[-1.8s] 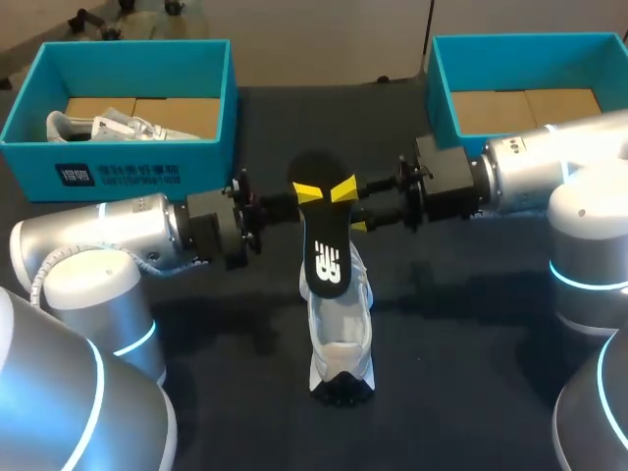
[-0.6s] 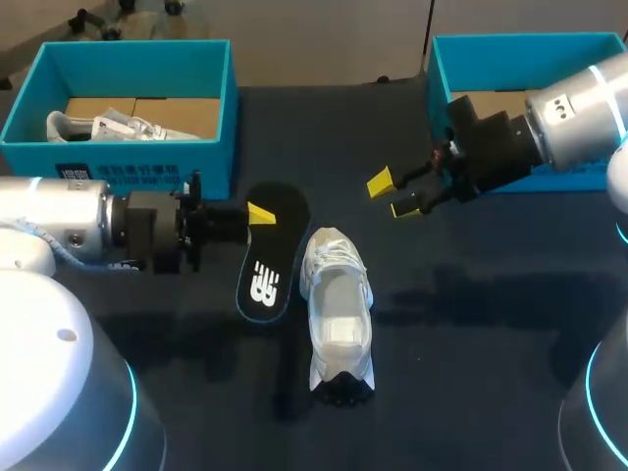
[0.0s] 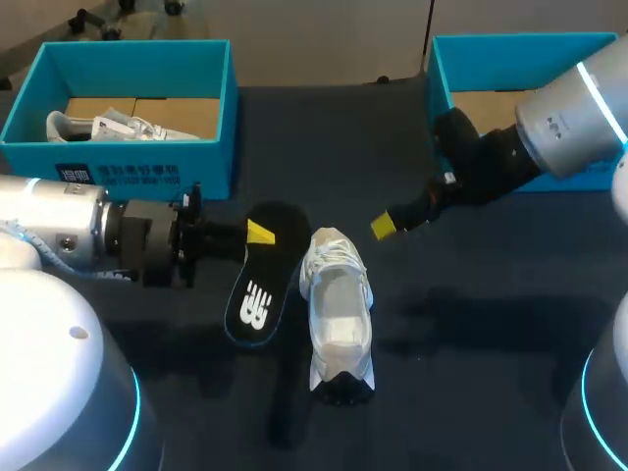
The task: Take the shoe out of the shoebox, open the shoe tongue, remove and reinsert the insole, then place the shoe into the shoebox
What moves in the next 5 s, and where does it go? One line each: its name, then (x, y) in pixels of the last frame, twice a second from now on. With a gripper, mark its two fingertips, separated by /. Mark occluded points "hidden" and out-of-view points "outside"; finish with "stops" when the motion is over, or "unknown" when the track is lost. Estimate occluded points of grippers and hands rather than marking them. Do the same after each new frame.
black insole: (266, 272) (256, 304) (258, 315) (277, 338) (286, 353) (287, 356) (292, 364) (299, 367) (307, 352) (313, 345) (315, 347)
robot's left gripper: (274, 238)/(274, 242) (264, 270)/(263, 274) (264, 285)/(264, 289) (281, 310)/(280, 315) (291, 336)/(291, 340) (292, 335)/(291, 339) (297, 343)/(296, 348) (305, 348)/(305, 352) (311, 338)/(311, 342) (315, 329)/(315, 333) (317, 332)/(316, 335)
robot's right gripper: (374, 228)/(400, 224) (398, 280)/(416, 249) (395, 277)/(409, 246) (405, 310)/(414, 265) (403, 332)/(410, 283) (405, 334)/(412, 284) (410, 341)/(416, 291) (406, 345)/(412, 295) stops

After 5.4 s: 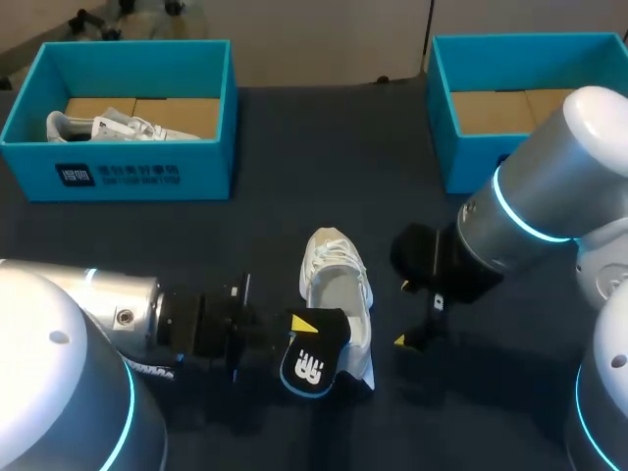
black insole: (315, 348) (319, 349) (322, 351) (326, 354) (331, 353) (339, 350) (340, 349) (341, 346) (341, 340) stops
robot's left gripper: (316, 333)/(315, 337) (316, 334)/(316, 337) (323, 336)/(323, 340) (329, 339)/(328, 343) (335, 335)/(335, 339) (342, 333)/(341, 337) (344, 335)/(343, 339) (345, 332)/(344, 336) (344, 329)/(344, 333) (342, 328)/(342, 331) (340, 327)/(340, 331)

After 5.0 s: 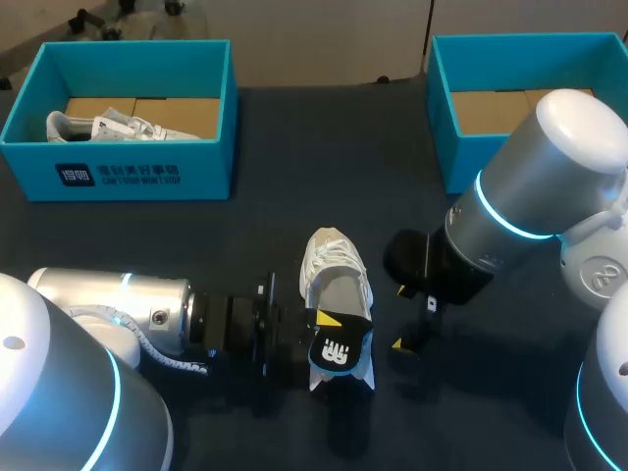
black insole: (339, 339) (342, 338) (342, 335) (343, 332) (344, 332) (346, 329) (347, 330) (348, 332) (348, 334) (347, 328) (345, 322)
robot's left gripper: (340, 327)/(340, 331) (340, 327)/(340, 330) (341, 325)/(341, 329) (339, 323)/(339, 326) (339, 323)/(339, 327) (342, 325)/(342, 329) (341, 321)/(340, 332) (342, 314)/(341, 333) (343, 311)/(342, 330) (350, 315)/(348, 333) (352, 324)/(351, 328)

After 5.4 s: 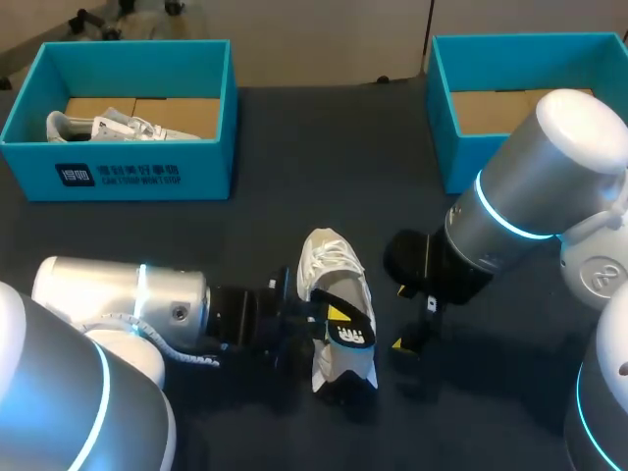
black insole: (343, 317) (343, 316) (342, 316) (342, 317) (341, 315) (340, 312) (338, 310) (338, 307) (339, 311) (339, 308) (339, 304)

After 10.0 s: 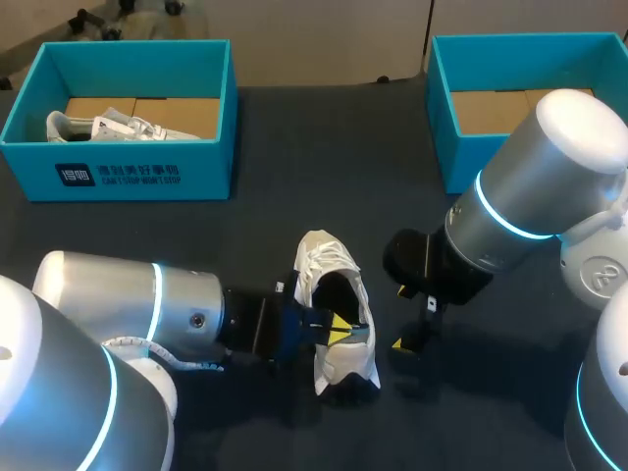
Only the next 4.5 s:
robot's left gripper: (348, 329)/(348, 332) (347, 327)/(347, 330) (347, 316)/(343, 336) (334, 316)/(328, 337) (318, 316)/(308, 335) (302, 308)/(290, 322) (288, 312)/(287, 312) (297, 313)/(296, 314) (310, 316)/(309, 316) (312, 313)/(311, 314)
robot's right gripper: (400, 348)/(405, 300) (400, 348)/(405, 300) (400, 348)/(405, 300) (400, 348)/(405, 300) (400, 348)/(405, 300) (405, 349)/(408, 300) (442, 343)/(442, 295) (476, 333)/(478, 284) (497, 330)/(493, 279) (504, 332)/(499, 281)

